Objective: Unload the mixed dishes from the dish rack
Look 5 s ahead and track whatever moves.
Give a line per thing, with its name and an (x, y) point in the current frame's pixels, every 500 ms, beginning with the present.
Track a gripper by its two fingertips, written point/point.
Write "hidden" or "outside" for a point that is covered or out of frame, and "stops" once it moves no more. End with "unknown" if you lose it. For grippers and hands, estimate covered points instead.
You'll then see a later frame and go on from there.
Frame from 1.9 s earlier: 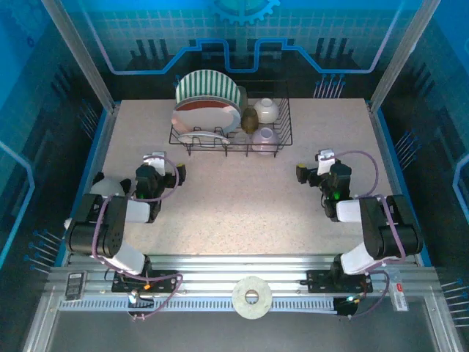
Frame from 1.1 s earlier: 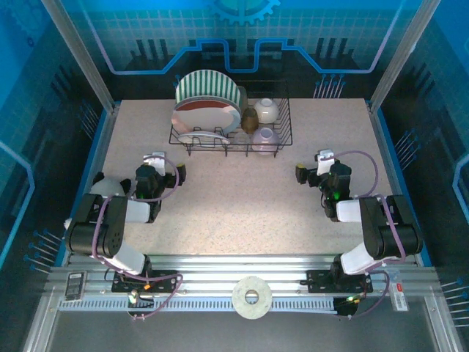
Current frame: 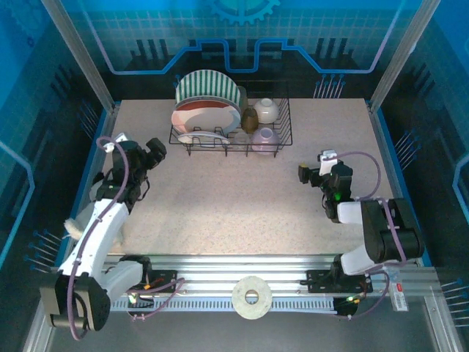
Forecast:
black wire dish rack with dishes: (231, 121) (231, 121) (231, 121) (231, 121) (231, 121) (236, 130) (238, 140) (237, 146) stops
green and white striped plate: (208, 95) (208, 95) (208, 95) (208, 95) (208, 95) (217, 100) (224, 108) (225, 114) stops
multicolored patterned plate: (207, 113) (207, 113) (207, 113) (207, 113) (207, 113) (212, 117) (214, 123) (213, 126) stops
robot's left gripper: (135, 160)/(156, 145) (170, 176)/(185, 158) (175, 183)/(190, 167) (177, 194)/(192, 179) (180, 193)/(195, 178) (187, 198)/(204, 183) (209, 202)/(227, 189) (216, 199)/(231, 187) (213, 199)/(227, 187) (221, 192)/(232, 183) (227, 191)/(232, 187)
robot's right gripper: (304, 164)/(328, 161) (326, 121)/(347, 134) (289, 118)/(309, 125) (289, 127)/(296, 129) (289, 128)/(290, 128) (292, 145)/(292, 145) (283, 172)/(283, 172) (270, 187)/(271, 188) (254, 192)/(272, 199) (262, 181)/(289, 181) (281, 180)/(309, 179)

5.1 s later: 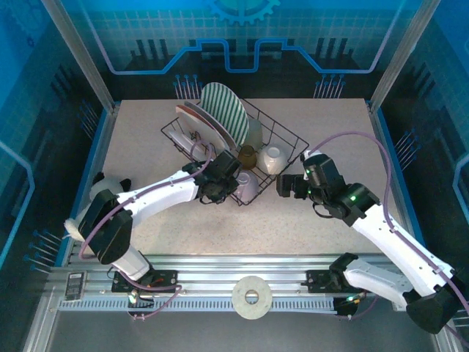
black wire dish rack with dishes: (235, 147) (234, 148) (235, 152) (250, 153) (278, 153) (286, 154) stops
green and white striped plate: (224, 115) (226, 116) (232, 118) (251, 119) (281, 122) (291, 123) (295, 124) (296, 123) (303, 114) (318, 97) (311, 104)
multicolored patterned plate: (211, 127) (212, 127) (215, 127) (232, 124) (262, 123) (272, 124) (276, 125) stops
robot's left gripper: (227, 191)/(230, 189) (224, 192)/(225, 191) (212, 193)/(213, 193) (220, 191)/(221, 191) (240, 189)/(241, 189) (245, 186)/(260, 187) (220, 175)/(246, 177) (189, 177)/(210, 181) (188, 183)/(209, 185) (193, 184)/(214, 185) (203, 167)/(219, 162)
robot's right gripper: (282, 181)/(310, 179) (286, 179)/(314, 178) (282, 174)/(309, 173) (274, 154)/(301, 153) (286, 127)/(308, 130) (299, 124)/(315, 128) (303, 122)/(312, 124) (307, 122)/(307, 122) (315, 111)/(316, 111) (336, 105)/(337, 105) (336, 122)/(337, 122)

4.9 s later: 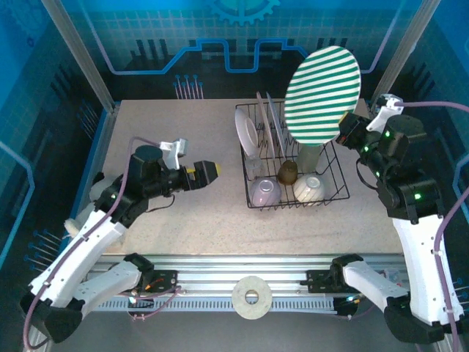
green and white striped plate: (322, 95) (273, 132) (257, 147) (252, 151) (249, 155) (229, 145) (204, 131) (179, 117) (190, 126) (195, 131) (197, 132)
robot's left gripper: (201, 173)/(219, 169) (209, 162)/(220, 158) (214, 169)/(222, 161) (215, 167)/(218, 163) (216, 163)/(216, 163) (206, 172)/(206, 171) (181, 144)/(182, 144) (162, 135)/(162, 134) (175, 139)/(175, 139) (176, 144)/(177, 143) (176, 142)/(177, 135)
robot's right gripper: (346, 115)/(347, 115) (305, 142)/(305, 143) (295, 155)/(295, 156) (293, 157)/(293, 157) (289, 160)/(289, 160) (286, 160)/(294, 169) (291, 176)/(304, 179) (293, 181)/(307, 183) (294, 187)/(310, 189) stops

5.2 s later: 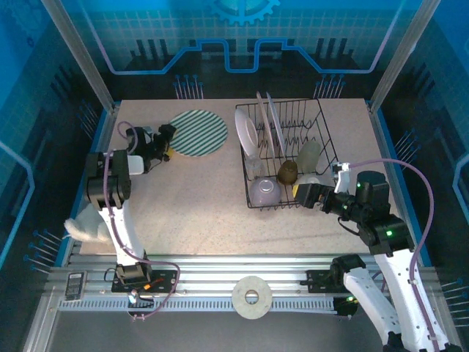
multicolored patterned plate: (276, 125) (276, 125) (276, 125) (276, 125) (276, 125) (276, 125) (277, 125) (278, 125) (279, 124) (282, 120) (287, 111)
robot's left gripper: (173, 147)/(176, 131) (151, 143)/(156, 122) (139, 140)/(144, 119) (167, 164)/(177, 160) (176, 173)/(186, 173) (178, 176)/(189, 178) stops
robot's right gripper: (295, 188)/(313, 191) (297, 184)/(317, 188) (294, 164)/(317, 167) (281, 140)/(306, 141) (273, 122)/(296, 122) (269, 114)/(288, 114) (275, 118)/(288, 117) (277, 119)/(282, 118) (285, 117)/(286, 117) (288, 111)/(289, 111) (294, 103)/(295, 102)

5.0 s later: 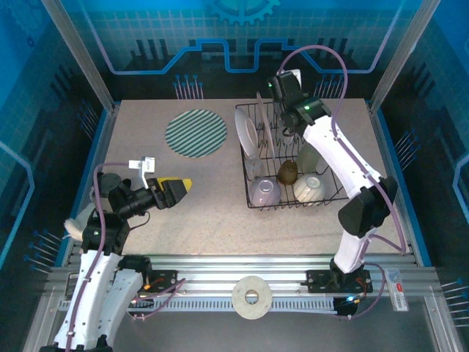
multicolored patterned plate: (287, 111) (300, 108) (312, 111) (305, 126) (279, 138) (265, 148) (263, 148) (262, 148) (252, 143) (227, 128) (181, 100)
robot's left gripper: (179, 179)/(190, 181) (178, 180)/(190, 181) (177, 179)/(190, 179) (182, 176)/(192, 174) (191, 179)/(196, 175) (214, 181)/(220, 177) (229, 172)/(232, 169) (233, 164)/(234, 164) (233, 170)/(233, 169) (207, 150)/(207, 150) (164, 122)/(164, 122)
robot's right gripper: (294, 103)/(295, 103) (315, 98)/(316, 98) (347, 120)/(347, 121) (338, 140)/(338, 141) (314, 148)/(314, 148) (303, 154)/(303, 154) (301, 155)/(301, 156) (300, 154)/(300, 155) (288, 147)/(297, 156) (294, 146)/(307, 146) (289, 154)/(306, 156)

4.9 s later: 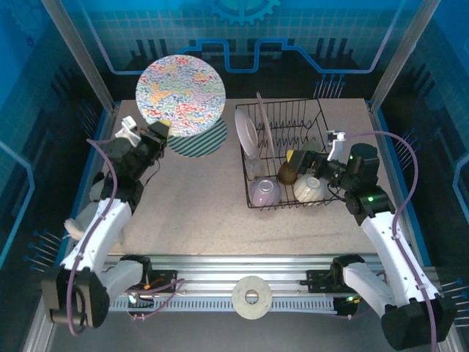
multicolored patterned plate: (180, 95) (186, 118) (192, 121) (194, 129) (195, 130) stops
robot's left gripper: (168, 123)/(168, 122) (172, 134)/(172, 133) (178, 135)/(178, 134) (181, 141)/(181, 140) (181, 147)/(184, 136) (178, 153)/(187, 134) (160, 157)/(175, 138) (153, 155)/(168, 140) (160, 179)/(176, 176) (162, 183)/(179, 183) (162, 183)/(179, 183)
robot's right gripper: (290, 152)/(305, 154) (287, 155)/(303, 156) (286, 155)/(302, 156) (286, 155)/(303, 156) (287, 155)/(305, 157) (289, 155)/(307, 157) (290, 157)/(310, 159) (287, 156)/(310, 157) (270, 136)/(296, 134) (260, 127)/(282, 124) (258, 126)/(272, 123)

